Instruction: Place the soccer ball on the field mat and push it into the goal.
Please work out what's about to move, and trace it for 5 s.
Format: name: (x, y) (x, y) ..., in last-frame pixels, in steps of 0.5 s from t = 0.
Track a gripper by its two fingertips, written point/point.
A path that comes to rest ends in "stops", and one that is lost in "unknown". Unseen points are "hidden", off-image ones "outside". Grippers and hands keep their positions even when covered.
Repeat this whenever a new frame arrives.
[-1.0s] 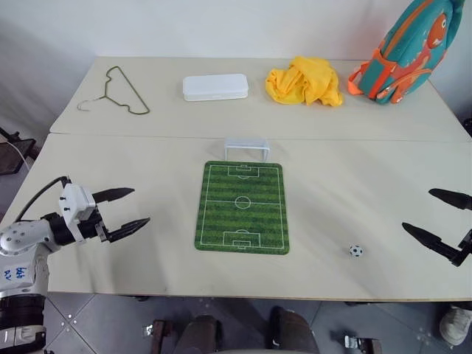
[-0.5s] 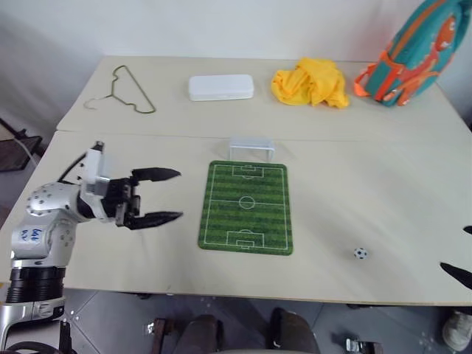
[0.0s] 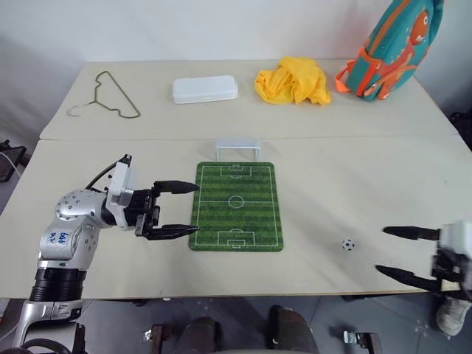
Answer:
small soccer ball: (348, 245) (355, 249) (355, 239) (229, 236) (232, 237) (235, 238) (238, 237) (241, 237) (242, 236) (241, 231) (237, 223)
left gripper: (200, 187)/(199, 228) (196, 197)/(197, 235) (195, 197)/(195, 236) (173, 215)/(178, 250) (173, 215)/(178, 250) (173, 215)/(178, 250) (173, 213)/(179, 249) (173, 212)/(178, 249) (164, 217)/(167, 256) (165, 221)/(167, 261) (165, 221)/(168, 259)
right gripper: (382, 230)/(375, 266) (351, 229)/(344, 261) (348, 232)/(347, 243) (222, 229)/(223, 241) (226, 230)/(226, 242) (229, 231)/(229, 243) (229, 224)/(228, 251) (249, 206)/(251, 240) (269, 255)/(270, 262) (236, 247)/(236, 250) (229, 234)/(229, 237)

